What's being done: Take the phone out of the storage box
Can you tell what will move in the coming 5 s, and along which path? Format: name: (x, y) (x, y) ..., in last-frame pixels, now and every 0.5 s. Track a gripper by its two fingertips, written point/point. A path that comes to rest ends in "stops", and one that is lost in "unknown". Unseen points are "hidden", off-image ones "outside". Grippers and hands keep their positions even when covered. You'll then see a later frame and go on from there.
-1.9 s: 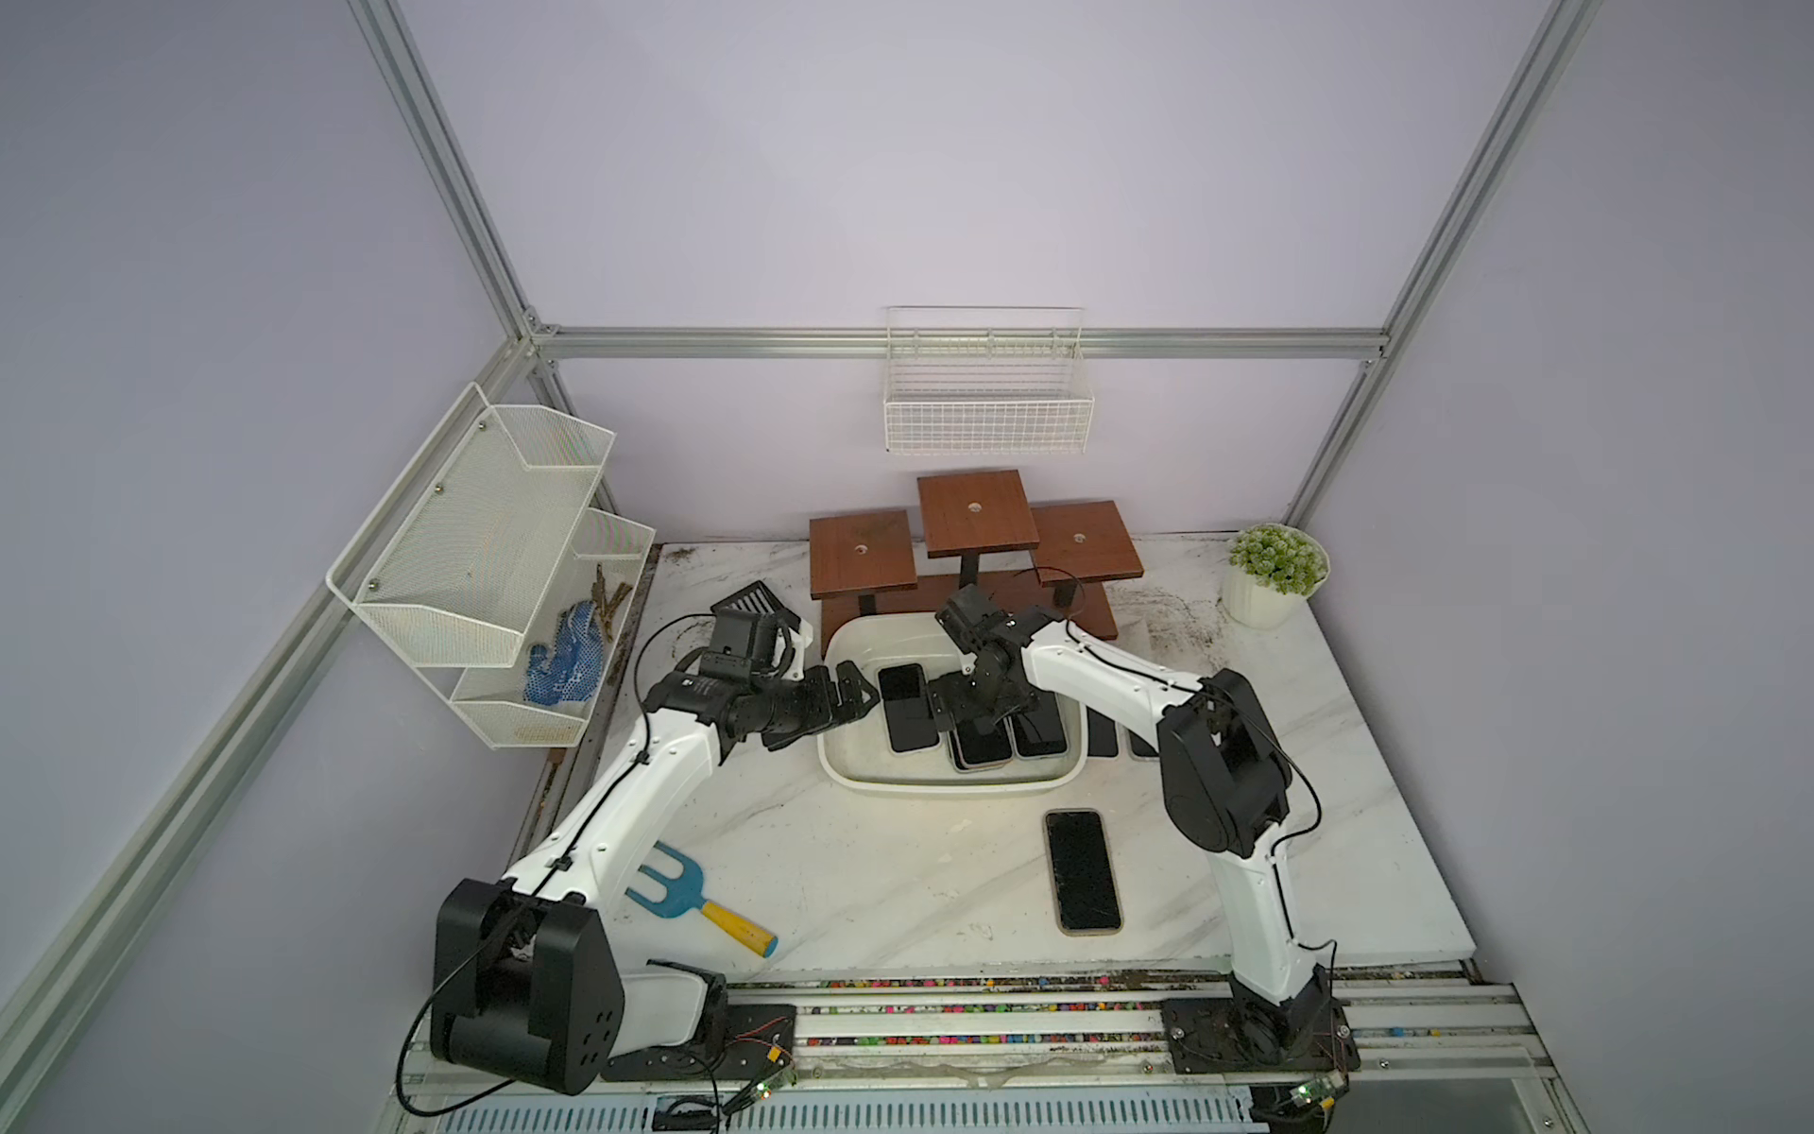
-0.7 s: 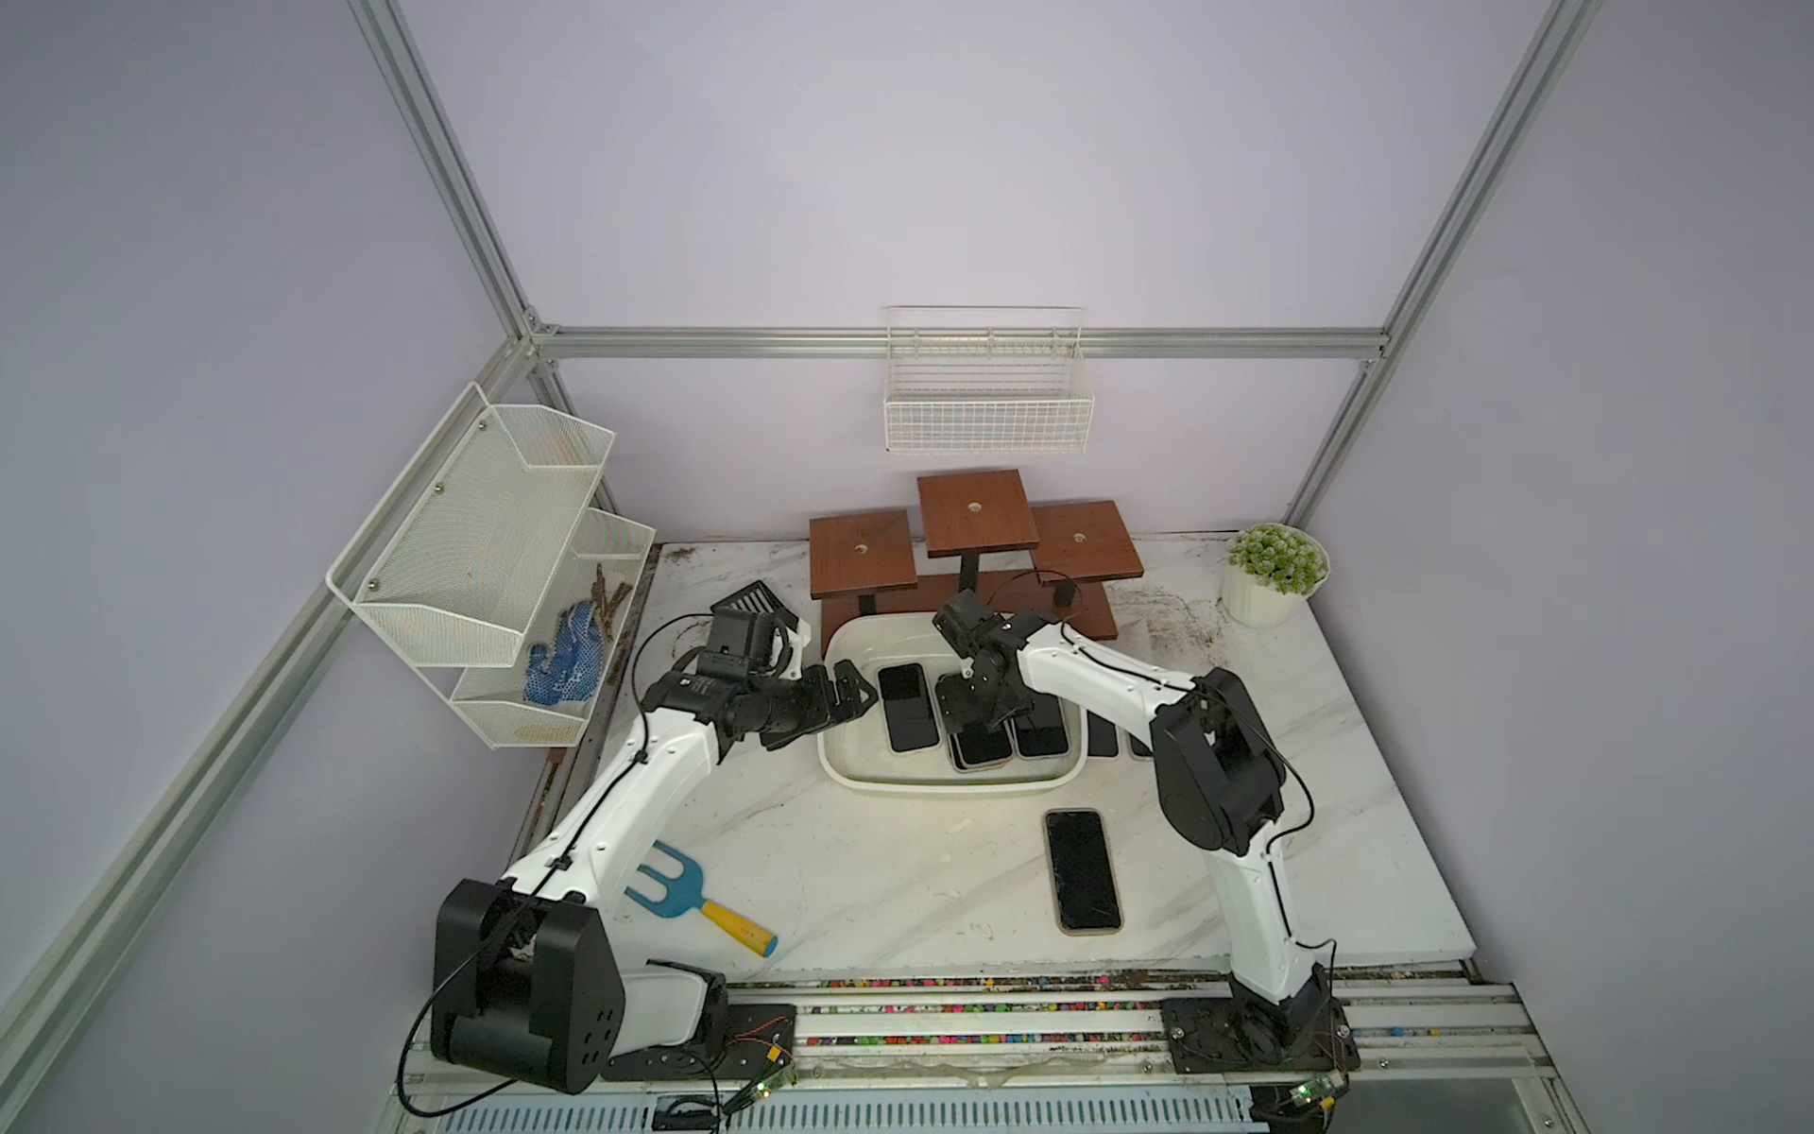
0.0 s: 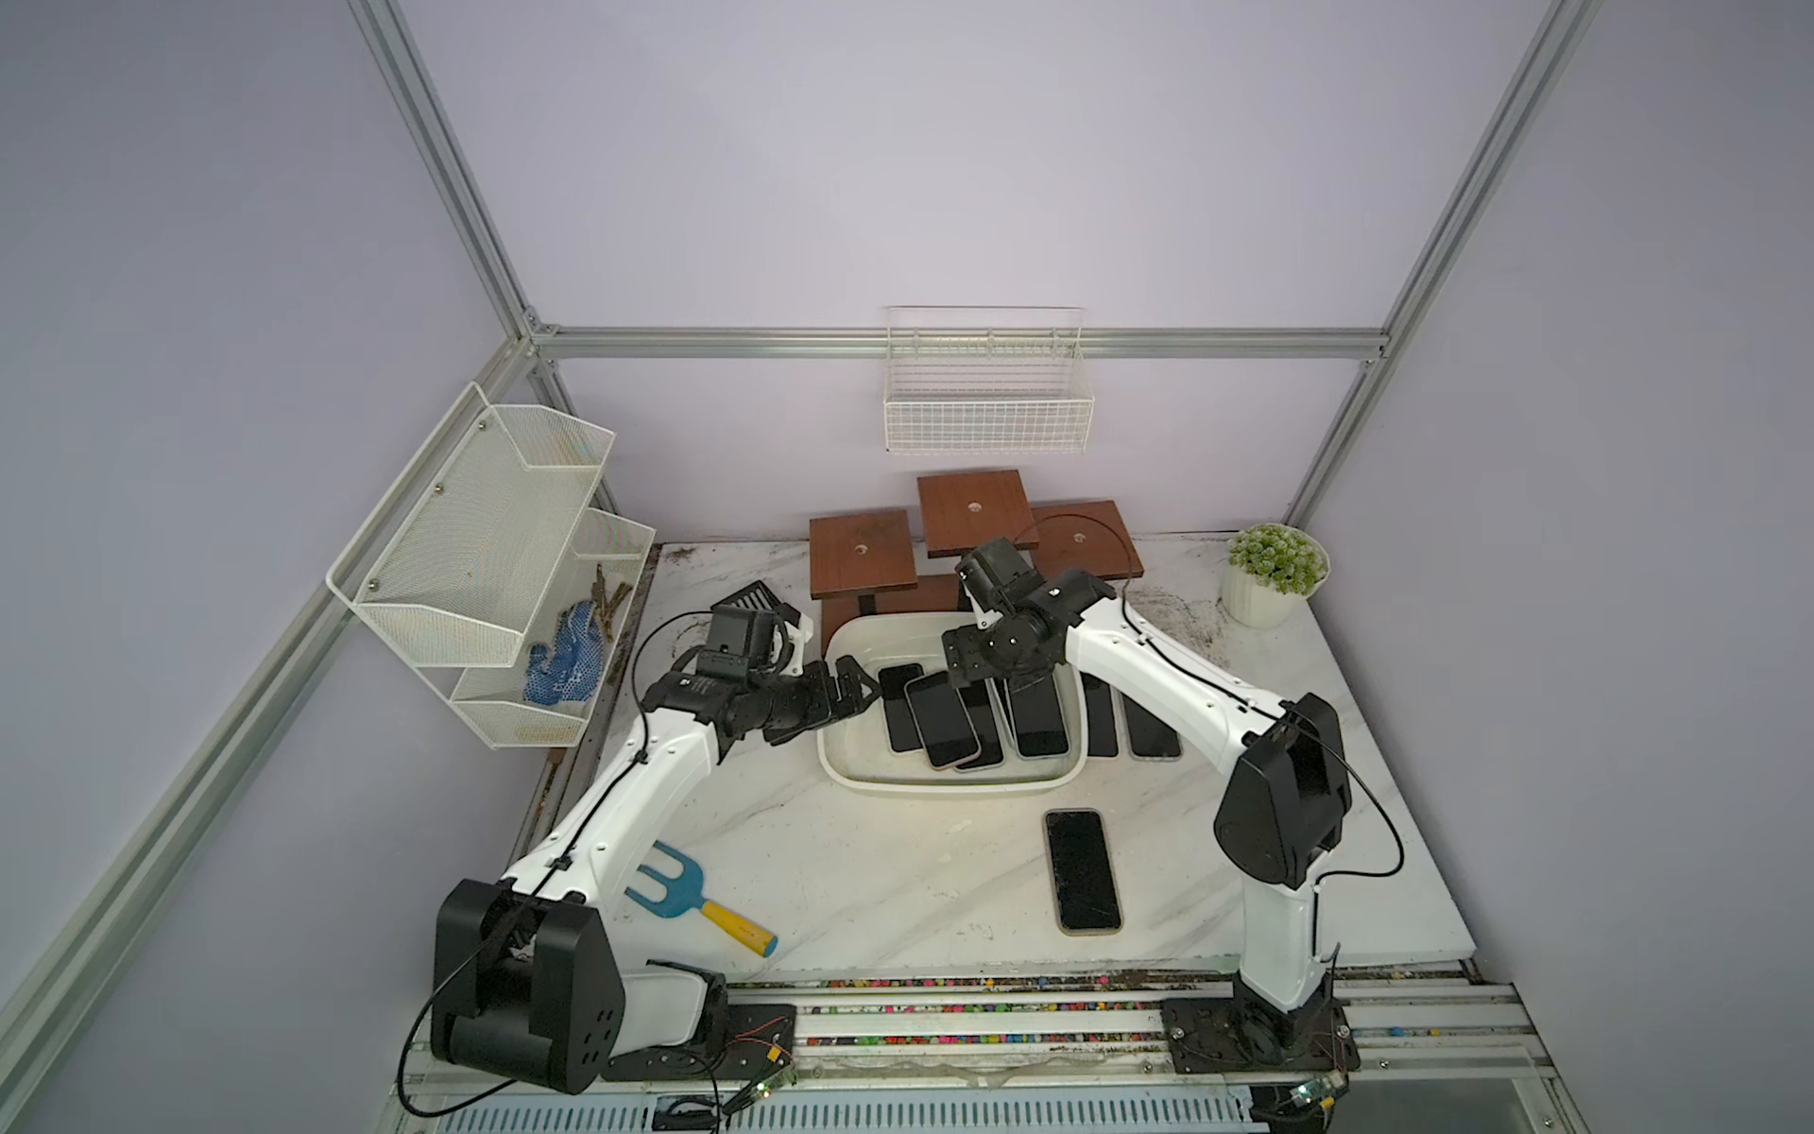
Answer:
black phone with pink case: (941, 717) (942, 718) (944, 720) (944, 720) (946, 718) (961, 702) (1017, 693) (1126, 782) (1143, 807) (1139, 816) (1139, 824)
robot's left gripper: (823, 714)/(879, 691) (821, 715)/(878, 692) (815, 723)/(873, 699) (814, 731)/(871, 707) (813, 733)/(871, 709) (818, 730)/(875, 706) (857, 725)/(911, 704) (910, 702)/(963, 687) stops
robot's right gripper: (953, 668)/(1007, 658) (928, 717)/(990, 695) (913, 725)/(973, 700) (913, 736)/(972, 709) (920, 729)/(965, 709) (928, 700)/(976, 682) (998, 684)/(1052, 674) (1112, 781)/(1171, 781) (1115, 812)/(1171, 812) stops

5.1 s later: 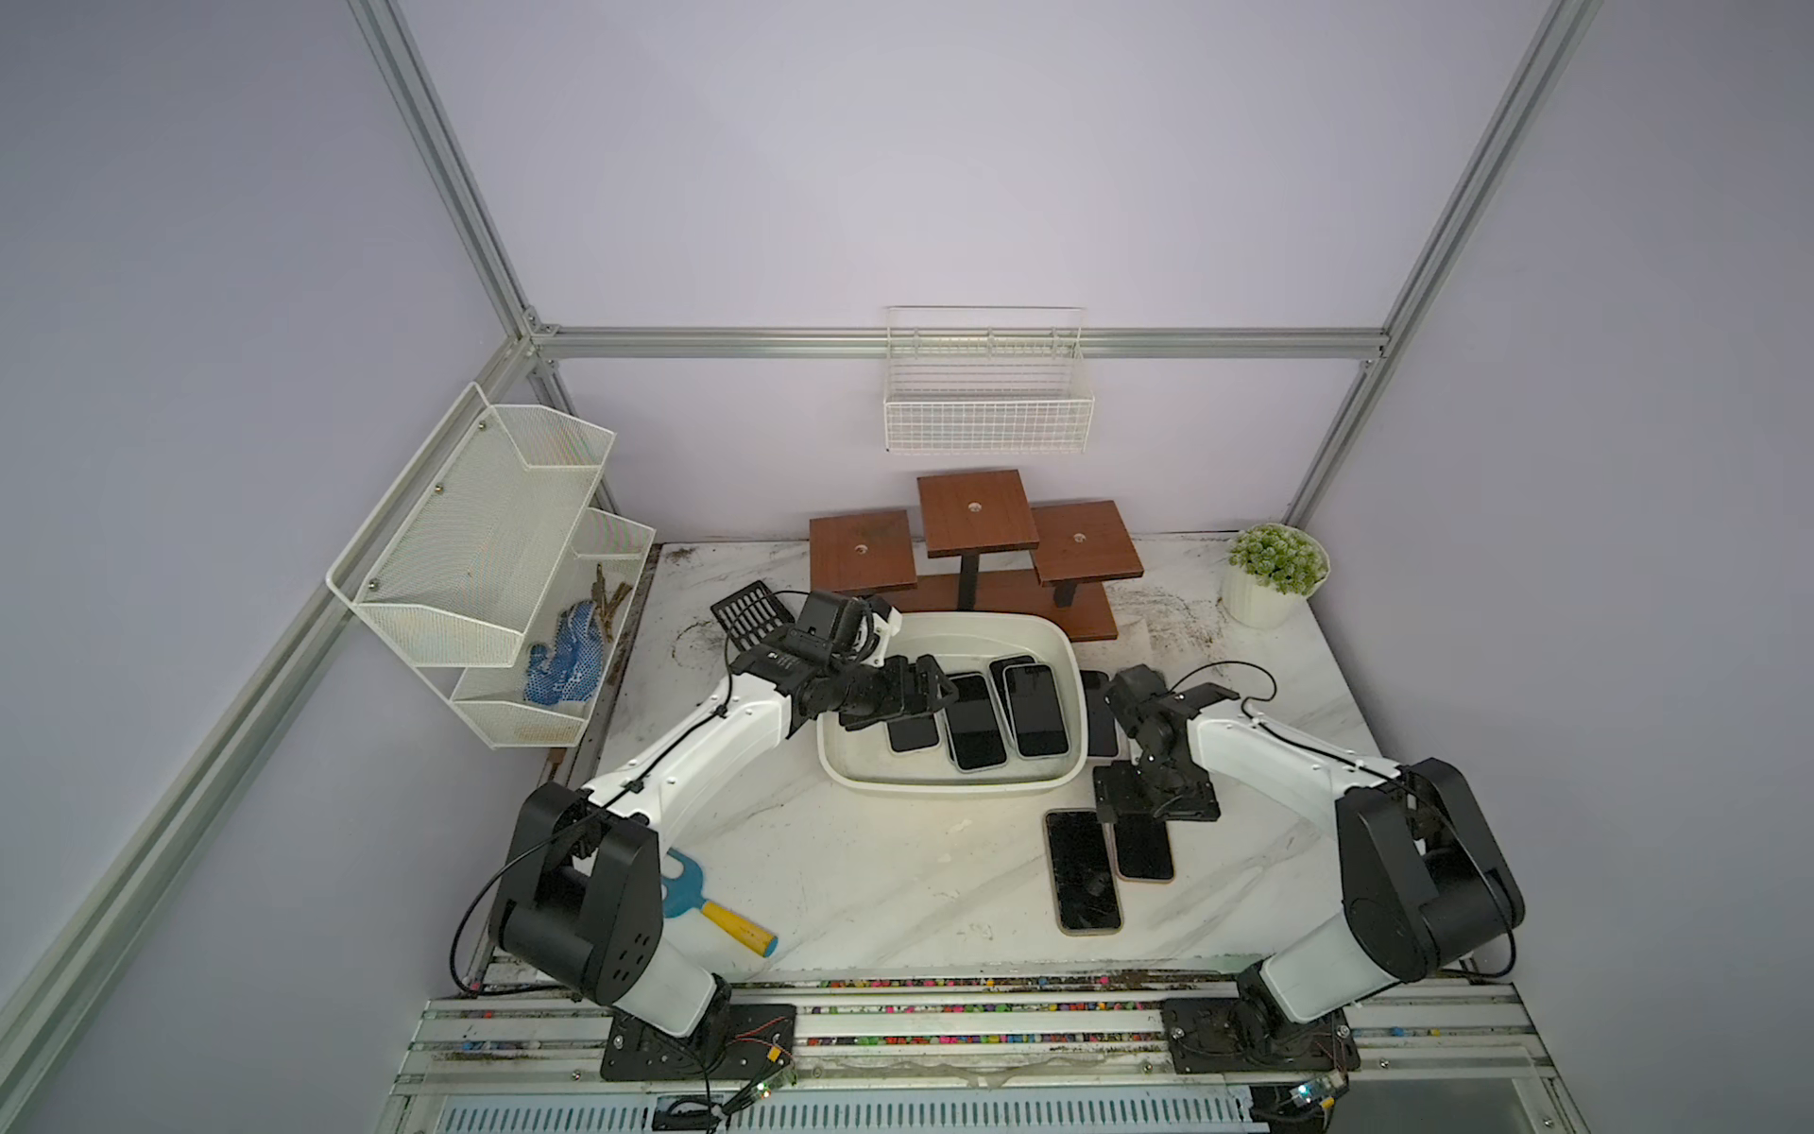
robot's left gripper: (900, 708)/(957, 694) (899, 707)/(956, 694) (869, 711)/(926, 695) (848, 718)/(905, 700) stops
robot's right gripper: (1109, 815)/(1183, 816) (1034, 677)/(1104, 680) (990, 708)/(1057, 700) (998, 716)/(1064, 704) (999, 717)/(1063, 704) (985, 717)/(1049, 705) (932, 722)/(994, 715) (925, 705)/(989, 698) (994, 683)/(1058, 669) (998, 695)/(1061, 679) (988, 702)/(1052, 695)

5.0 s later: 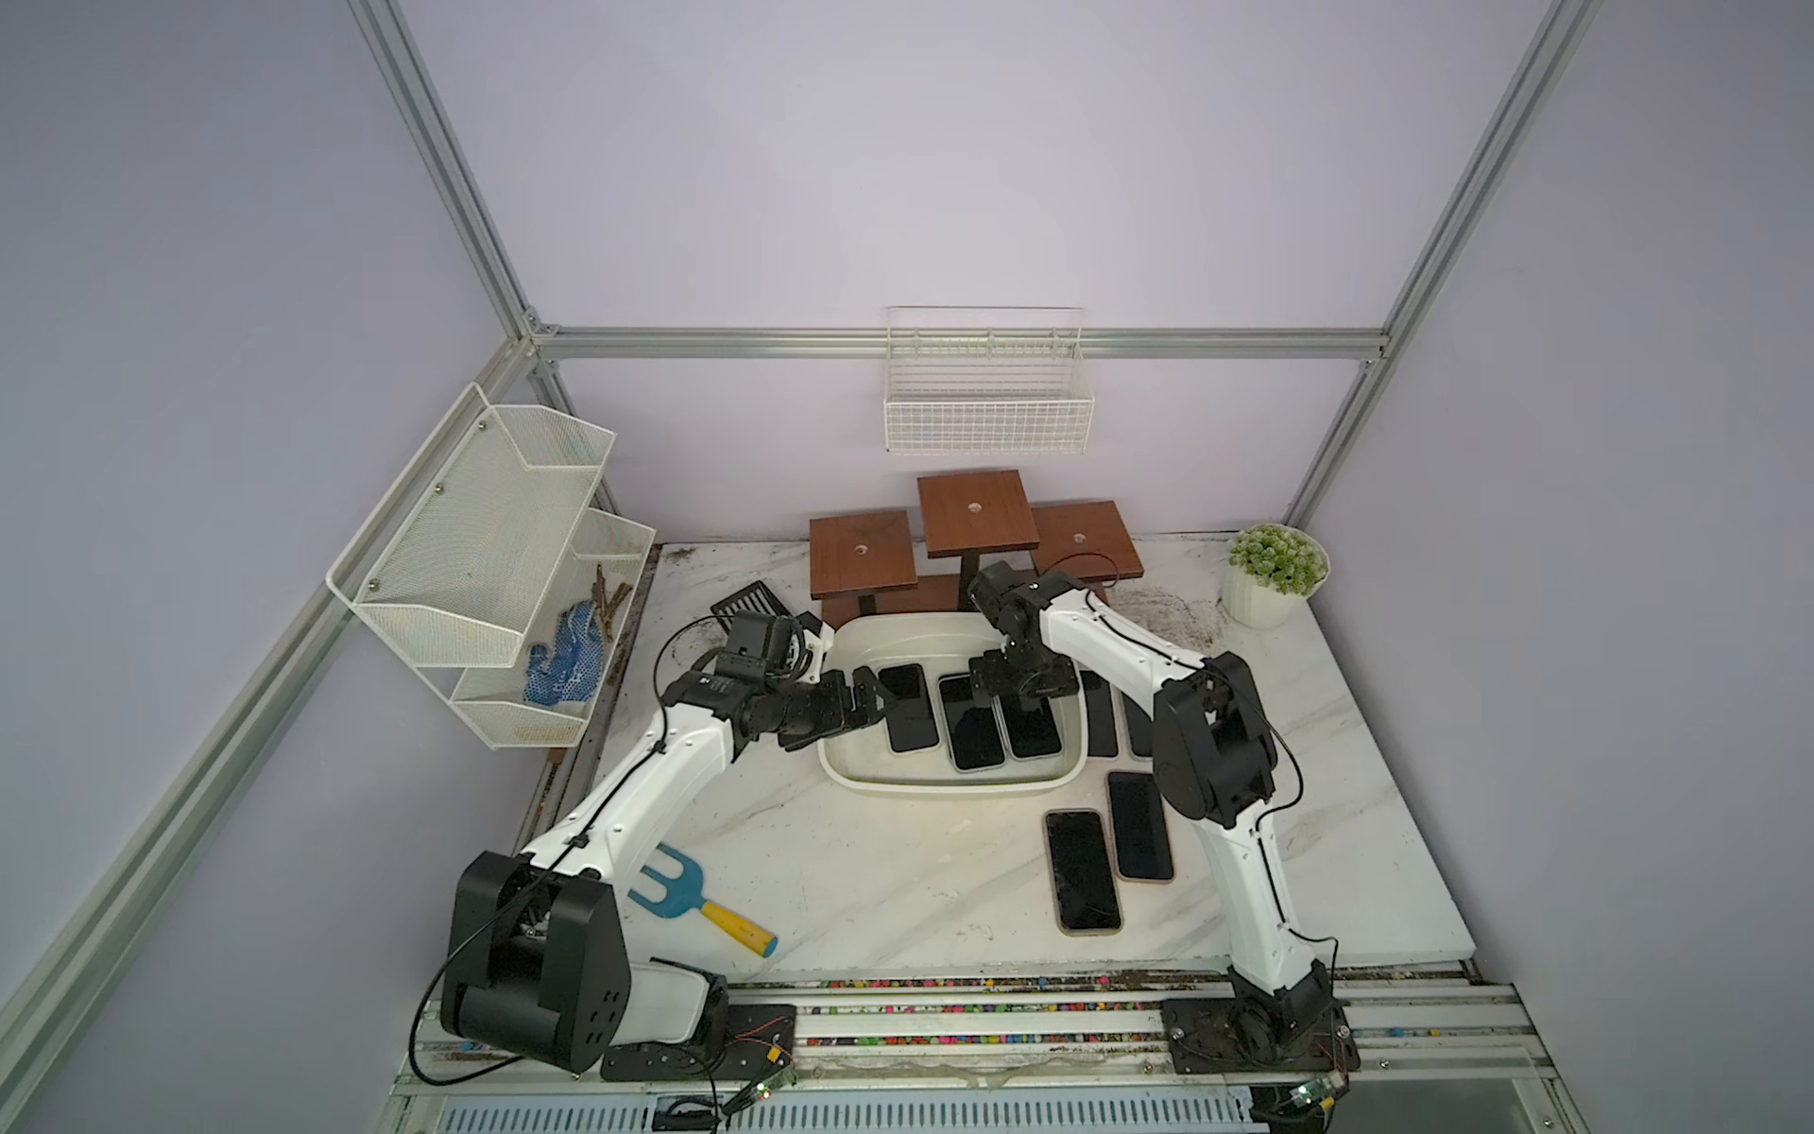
black phone with pale rim: (1029, 712) (1028, 703) (1027, 690) (1026, 678) (1081, 686) (1156, 702) (1214, 713) stops
robot's left gripper: (839, 723)/(895, 704) (839, 723)/(895, 704) (840, 726)/(896, 706) (844, 719)/(898, 698) (870, 714)/(925, 696) (891, 712)/(945, 695) (889, 715)/(943, 700) (875, 714)/(931, 698) stops
robot's right gripper: (988, 702)/(1052, 695) (989, 703)/(1045, 700) (994, 701)/(1045, 698) (995, 667)/(1048, 665) (1049, 649)/(1106, 651) (1164, 720)/(1224, 728) (1185, 692)/(1241, 689) (1173, 694)/(1225, 688) (1167, 694)/(1230, 690) (1161, 660)/(1228, 663) (1018, 676)/(1080, 662)

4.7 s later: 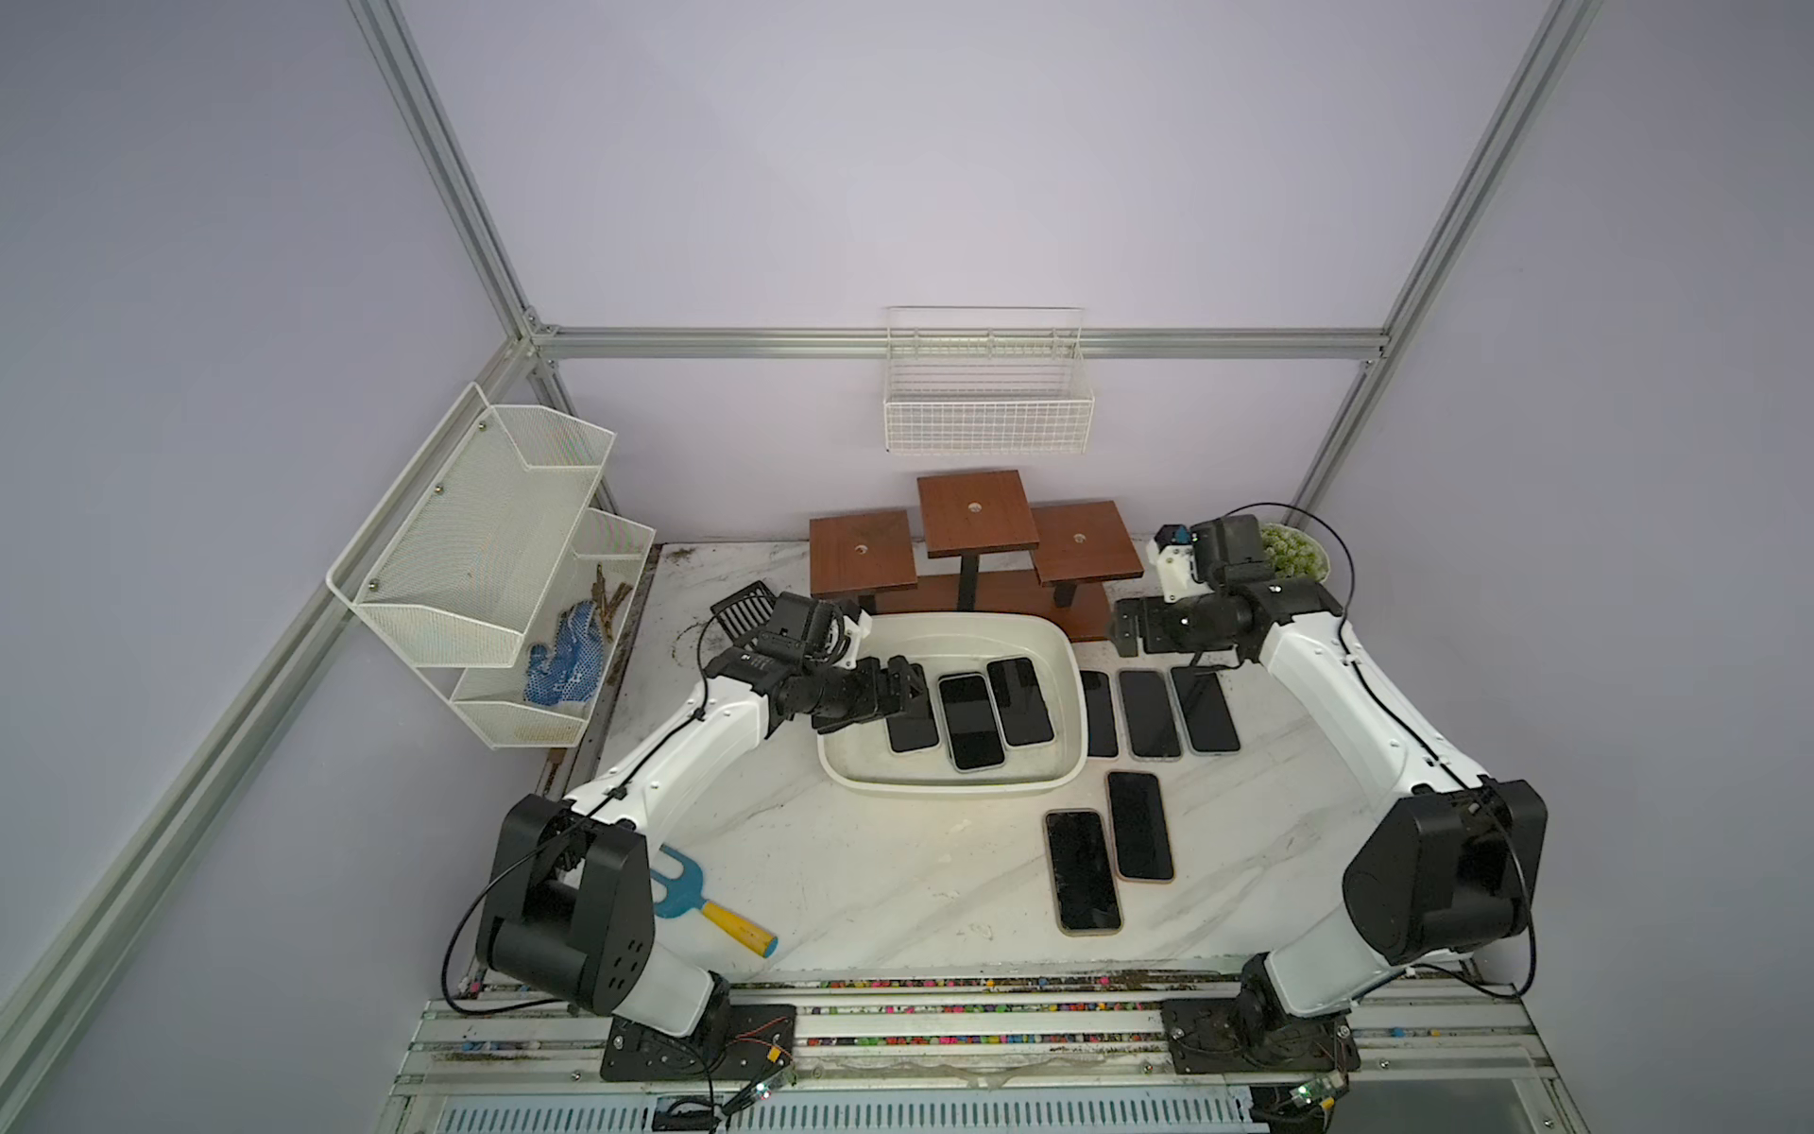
robot's left gripper: (871, 710)/(928, 694) (872, 707)/(928, 691) (850, 717)/(906, 699) (838, 715)/(895, 695) stops
robot's right gripper: (1107, 632)/(1172, 629) (994, 703)/(1056, 687) (985, 721)/(1046, 708) (987, 714)/(1048, 700) (983, 705)/(1043, 691) (994, 700)/(1055, 683) (983, 705)/(1043, 691) (983, 705)/(1037, 695) (968, 709)/(1027, 698) (976, 708)/(1034, 695) (989, 704)/(1039, 693)

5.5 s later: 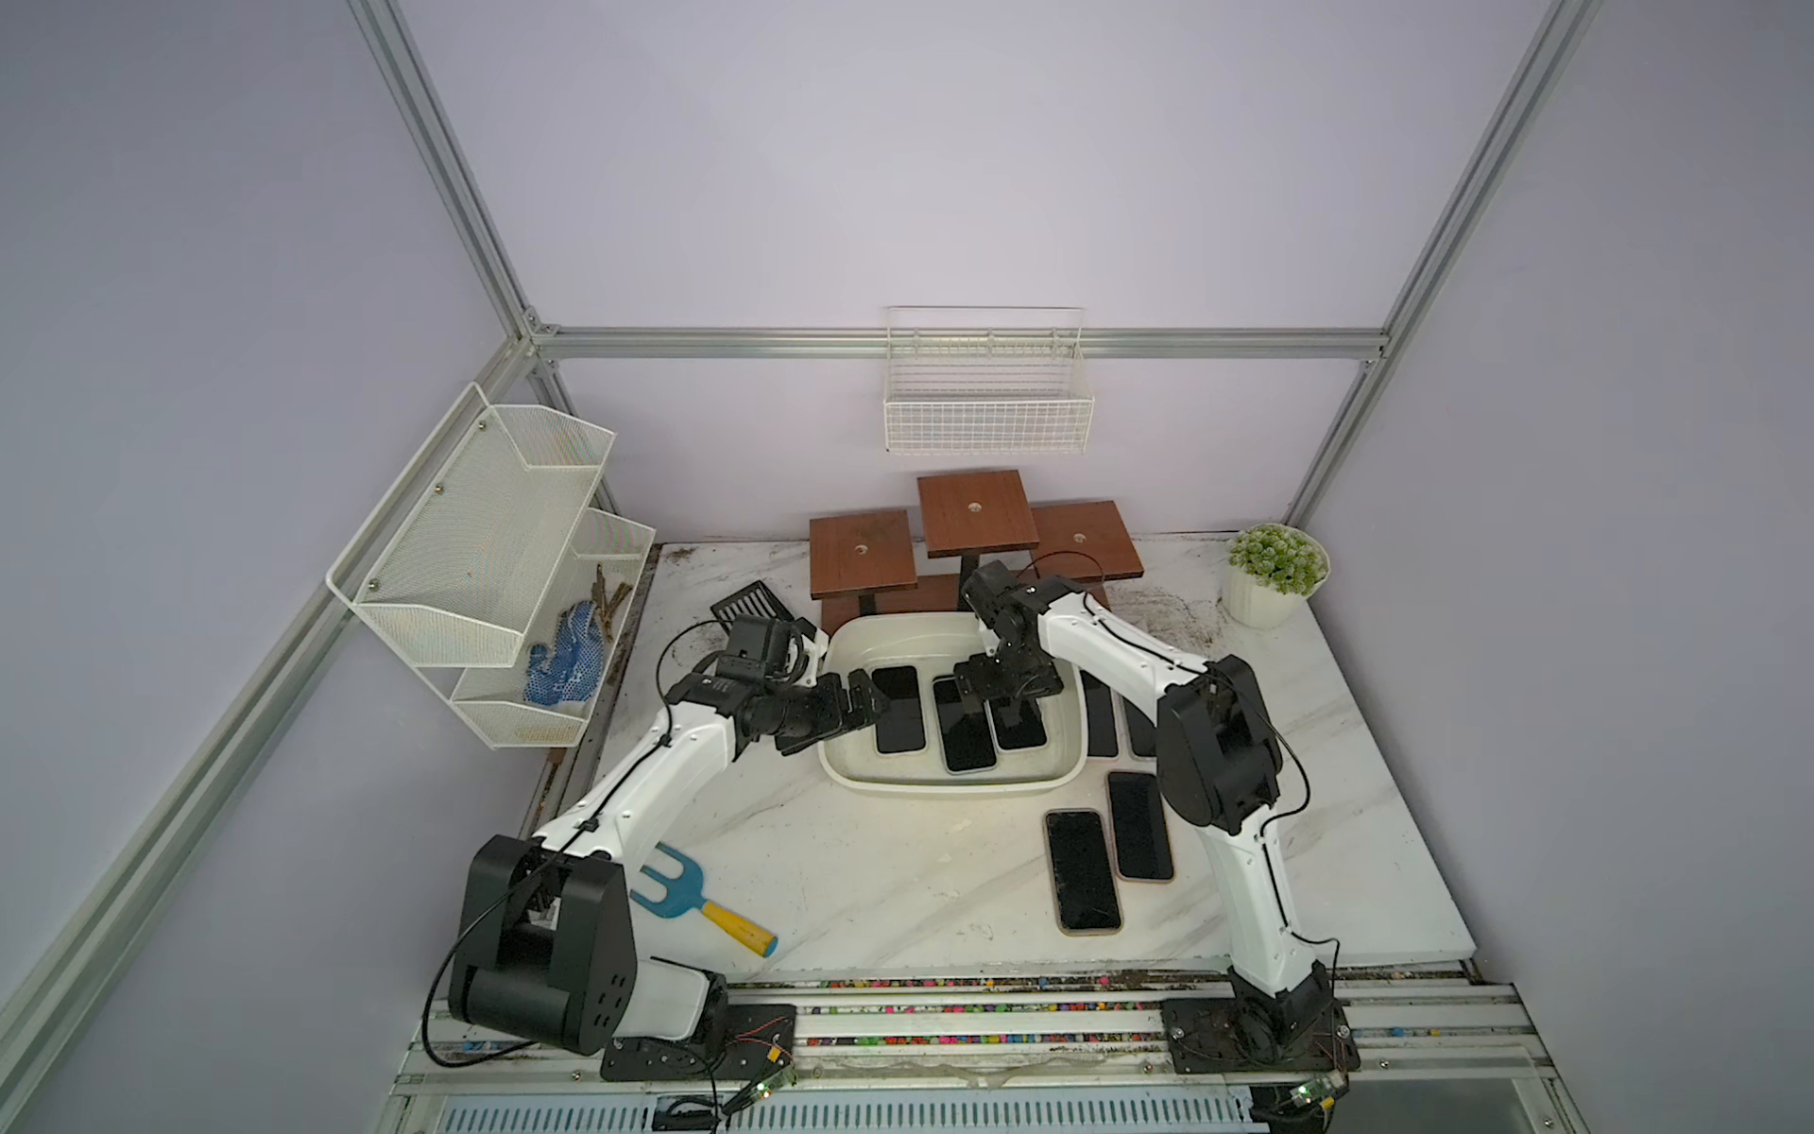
black phone: (896, 709) (896, 709) (896, 709) (897, 709) (898, 709) (893, 706) (884, 703) (884, 703) (885, 700) (887, 709) (868, 816)
robot's left gripper: (834, 727)/(889, 706) (858, 725)/(923, 717) (857, 729)/(924, 732) (861, 736)/(927, 741) (873, 732)/(938, 734) (857, 732)/(922, 736) (853, 709)/(915, 715) (858, 709)/(906, 715) (868, 702)/(917, 705) (868, 706)/(921, 708) (850, 825)/(909, 829)

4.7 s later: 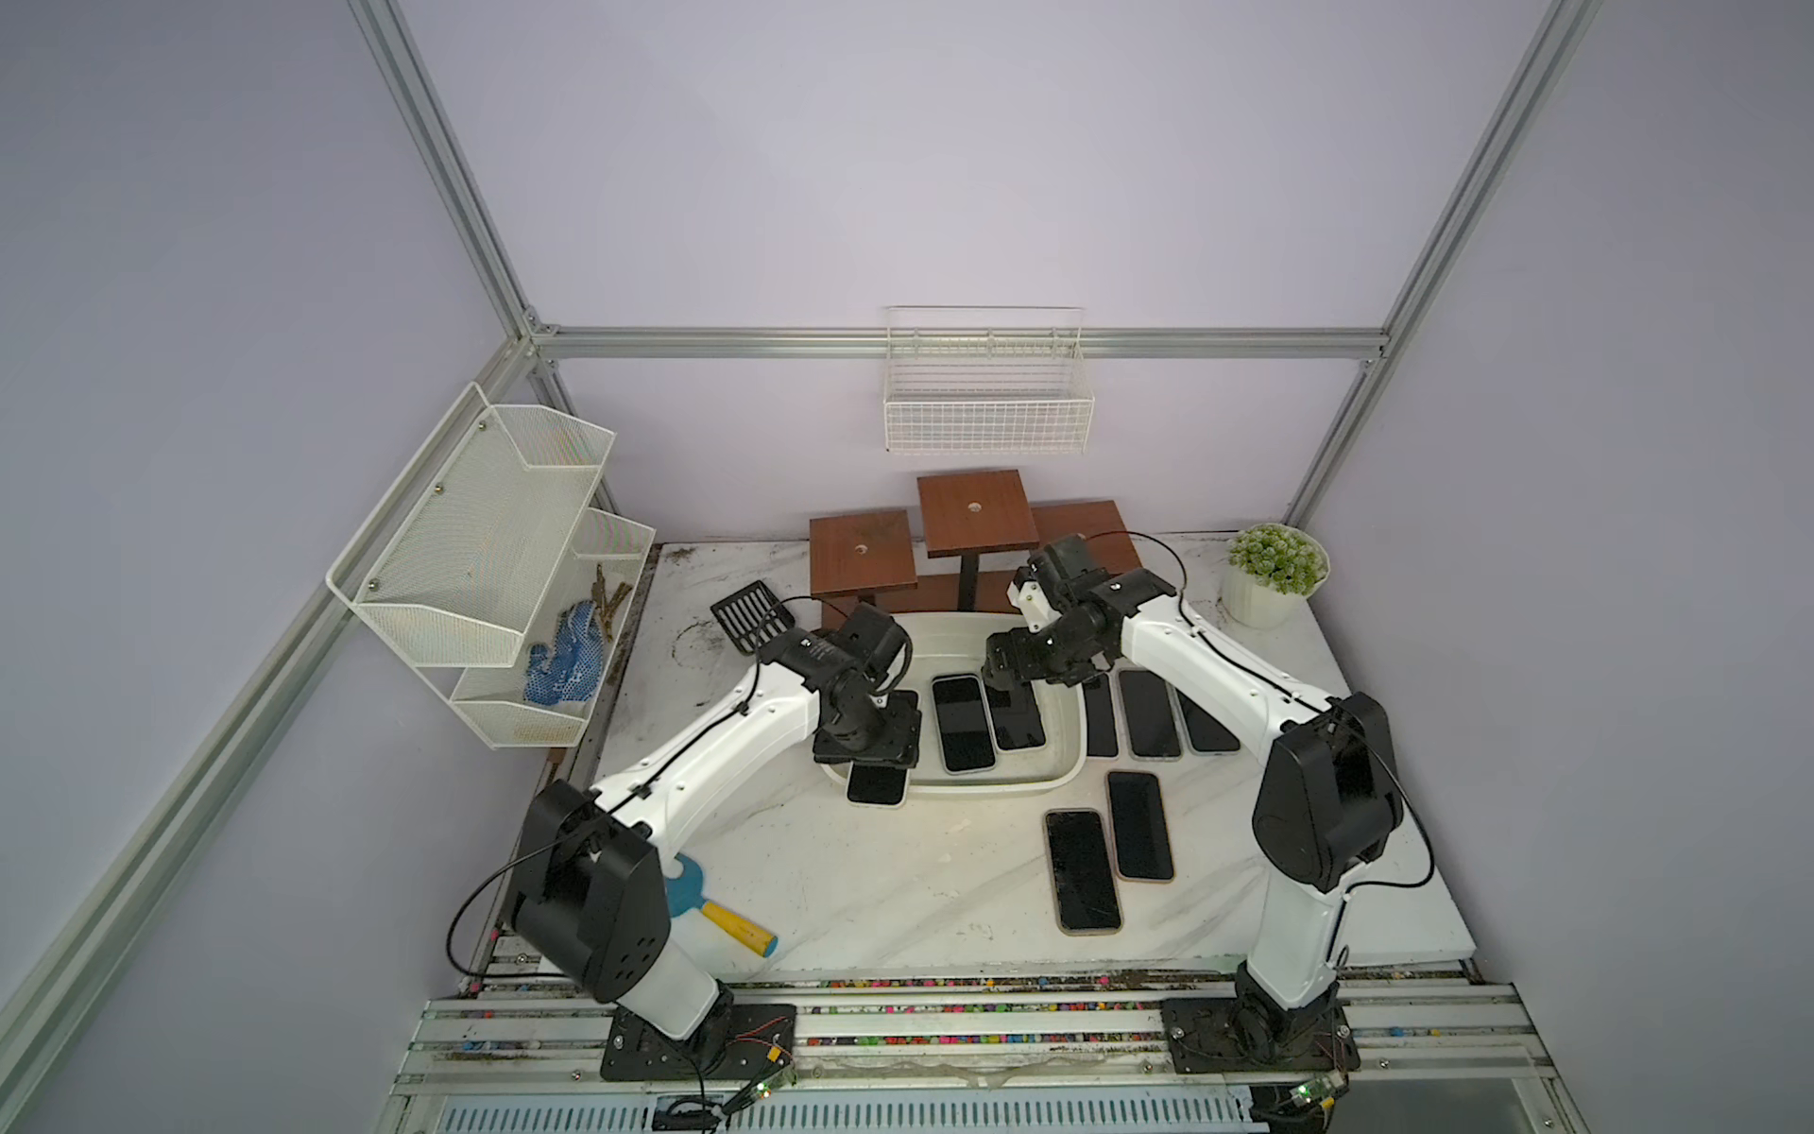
black phone: (881, 751) (859, 859) (873, 868) stops
robot's left gripper: (860, 755)/(916, 757) (833, 861)/(894, 863) (845, 875)/(903, 875) (848, 862)/(919, 863) (832, 848)/(910, 847) (822, 792)/(900, 782) (819, 781)/(896, 770) (822, 776)/(897, 767) (838, 767)/(912, 761) (829, 761)/(902, 753) (815, 765)/(887, 756)
robot's right gripper: (985, 677)/(1043, 673) (978, 677)/(1035, 674) (965, 695)/(1023, 688) (953, 719)/(1011, 709) (937, 743)/(995, 731) (932, 745)/(990, 734) (907, 741)/(966, 729) (953, 732)/(1016, 721) (982, 705)/(1047, 704) (977, 679)/(1038, 694) (968, 672)/(1027, 692)

